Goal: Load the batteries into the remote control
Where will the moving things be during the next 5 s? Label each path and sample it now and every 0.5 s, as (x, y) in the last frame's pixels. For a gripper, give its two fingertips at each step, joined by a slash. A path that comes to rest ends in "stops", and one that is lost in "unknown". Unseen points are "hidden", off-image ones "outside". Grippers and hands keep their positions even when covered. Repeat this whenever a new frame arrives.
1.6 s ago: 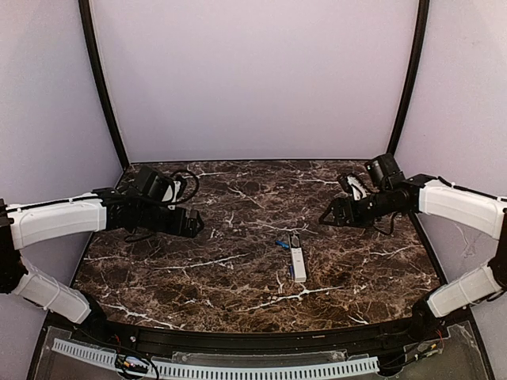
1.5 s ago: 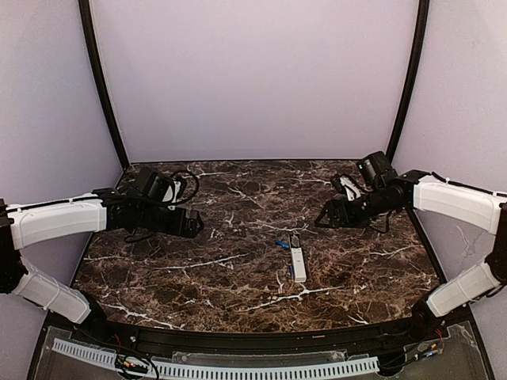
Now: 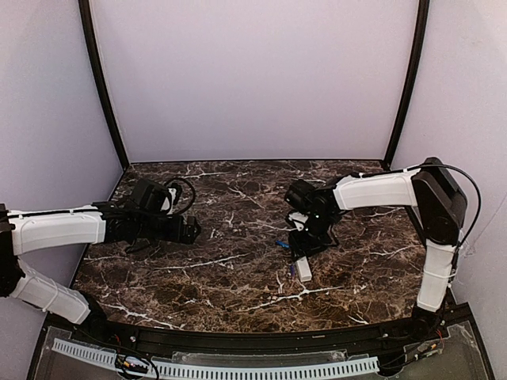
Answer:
white remote control: (300, 258) (305, 221) (307, 191) (299, 186) (291, 181) (286, 182) (281, 183) (279, 180) (280, 175) (281, 173) (284, 170)
white battery cover with printed label: hidden hidden (304, 191) (296, 186) (288, 181) (283, 182) (278, 183) (276, 180) (277, 175) (278, 173) (281, 170)
left gripper: (198, 233)/(200, 228) (199, 223)/(201, 219) (208, 218)/(207, 213) (246, 231)/(236, 216) (281, 242)/(262, 218) (281, 232)/(264, 213) (281, 223)/(267, 209) (279, 216)/(267, 205) (274, 210)/(266, 202) (272, 209)/(265, 201) (274, 214)/(263, 204)
right gripper: (295, 258)/(307, 255) (300, 221)/(309, 217) (303, 190)/(309, 186) (297, 184)/(302, 181) (290, 180)/(296, 177) (285, 181)/(291, 178) (280, 182)/(286, 178) (279, 179)/(284, 176) (280, 173)/(285, 170) (281, 170)/(286, 168) (283, 168)/(288, 166)

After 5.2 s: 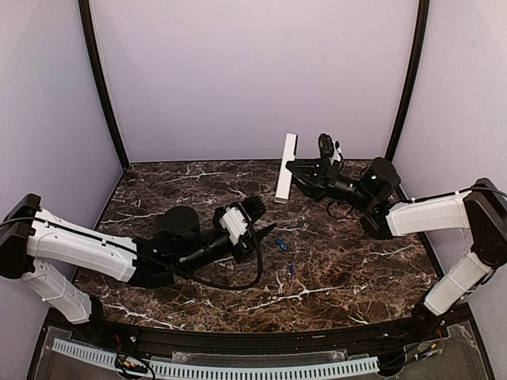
white remote control: (287, 168) (288, 165) (288, 163) (285, 162) (280, 169) (265, 190) (255, 213) (253, 237) (255, 254) (257, 259) (258, 261)
white battery cover with printed label: (284, 168) (284, 165) (284, 163) (281, 162) (275, 168) (263, 189) (255, 213) (253, 237) (255, 253) (257, 258) (258, 259)
left gripper: (277, 225)/(261, 211) (281, 216)/(268, 200) (286, 207)/(275, 191) (290, 204)/(281, 197) (276, 210)/(268, 199) (255, 217)/(249, 206) (240, 226)/(236, 215) (237, 246)/(236, 235) (238, 261)/(238, 250) (240, 266)/(240, 254) (241, 267)/(241, 255)
right gripper: (286, 165)/(292, 163) (287, 165)/(293, 163) (288, 165)/(293, 163) (285, 166)/(291, 164) (297, 169)/(292, 159) (299, 185)/(299, 179) (302, 202)/(305, 198) (310, 228)/(310, 210) (297, 260)/(296, 234) (288, 272)/(289, 247) (286, 273)/(289, 250)

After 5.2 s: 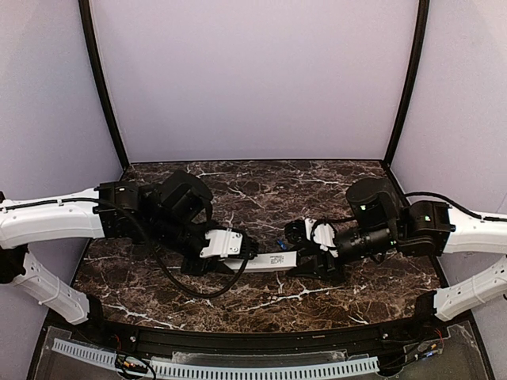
white remote control: (259, 262) (265, 244) (270, 226) (275, 210) (273, 213) (269, 217) (269, 213) (269, 212) (272, 208) stops
white battery cover with printed label: (259, 260) (265, 242) (270, 224) (275, 208) (273, 211) (269, 214) (269, 211) (269, 210) (272, 207) stops
left gripper: (242, 268)/(242, 256) (239, 246)/(240, 236) (236, 223)/(237, 215) (233, 202)/(235, 195) (231, 194)/(231, 187) (231, 208)/(234, 197) (237, 209)/(239, 203) stops
right gripper: (286, 274)/(289, 251) (290, 258)/(295, 237) (294, 242)/(300, 223) (298, 228)/(305, 211) (296, 230)/(303, 214) (292, 232)/(300, 216) (291, 229)/(298, 213) (292, 229)/(299, 213) (295, 226)/(302, 209) stops

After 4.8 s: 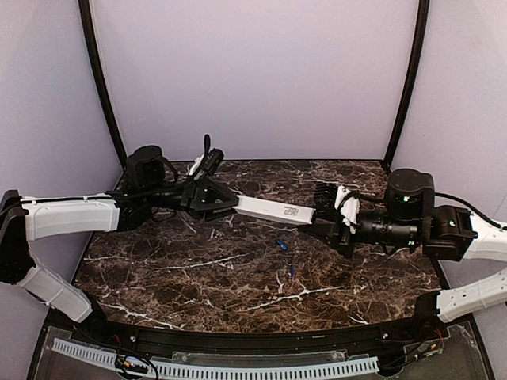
white remote control: (274, 211) (273, 213) (272, 214) (273, 216) (279, 217) (290, 218) (291, 221) (288, 230) (280, 243) (269, 256) (269, 260)
white battery cover with printed label: (274, 208) (273, 211) (272, 211) (269, 215) (257, 203) (229, 200) (214, 224) (212, 234) (212, 234) (212, 234) hidden
left gripper: (236, 207)/(239, 199) (235, 206)/(238, 200) (235, 205)/(238, 200) (237, 202)/(239, 197) (228, 192)/(230, 187) (205, 197)/(206, 193) (194, 226)/(195, 221) (185, 214)/(186, 209) (197, 222)/(198, 206) (223, 260)/(225, 226) (247, 279)/(248, 249)
right gripper: (297, 228)/(304, 211) (296, 230)/(303, 214) (296, 230)/(303, 215) (297, 232)/(303, 216) (300, 232)/(306, 218) (307, 233)/(315, 219) (309, 238)/(317, 223) (308, 245)/(315, 230) (302, 255)/(307, 239) (295, 265)/(298, 248) (294, 269)/(298, 249)

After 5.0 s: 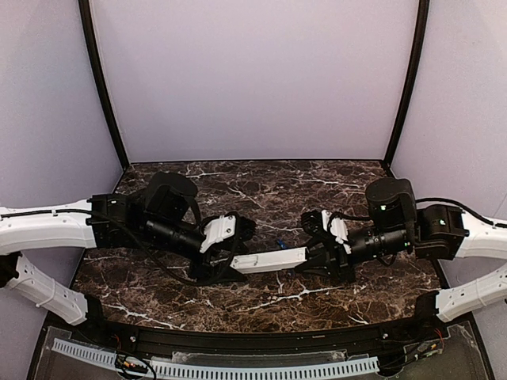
white remote control: (269, 260) (278, 258) (290, 256) (305, 255) (309, 260) (306, 261) (299, 262) (296, 264) stops
dark blue battery: (292, 271) (292, 271) (292, 271) hidden hidden hidden hidden hidden (276, 264) stops
left gripper: (247, 279)/(248, 249) (261, 273)/(257, 255) (277, 270)/(270, 261) (297, 271)/(288, 265) (302, 275)/(293, 269) (301, 276)/(291, 270) (296, 277)/(283, 269) (294, 277)/(281, 266) (277, 266)/(276, 256) (269, 264)/(277, 255) (271, 268)/(280, 259)
right gripper: (294, 269)/(298, 249) (310, 234)/(326, 211) (327, 207)/(345, 187) (343, 209)/(347, 205) (347, 214)/(350, 210) (349, 216)/(351, 212) (346, 216)/(348, 212) (341, 216)/(343, 212) (336, 217)/(339, 213) (333, 224)/(335, 220) (327, 230)/(330, 226)

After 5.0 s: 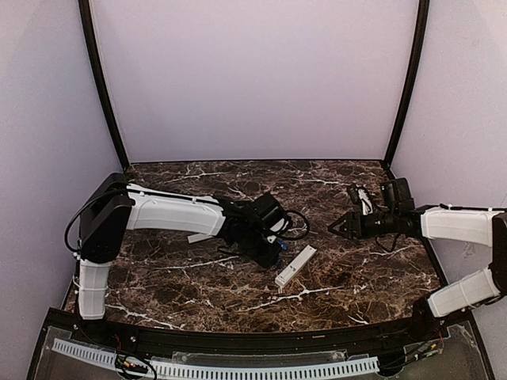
dark blue battery: (276, 264) hidden hidden hidden (269, 251) hidden hidden hidden hidden hidden hidden
left gripper: (271, 268)/(280, 259) (273, 268)/(279, 262) (273, 267)/(277, 262) (263, 254)/(263, 250) (268, 254)/(268, 250) (286, 255)/(286, 251) (287, 266)/(288, 262) (283, 272)/(285, 268) (281, 273)/(283, 270) stops
right gripper: (327, 230)/(330, 226) (322, 234)/(325, 230) (322, 230)/(325, 226) (326, 219)/(327, 216) (329, 216)/(330, 213) (321, 232)/(323, 228) (311, 240)/(311, 236) (312, 251)/(307, 246) (312, 256)/(308, 251) stops

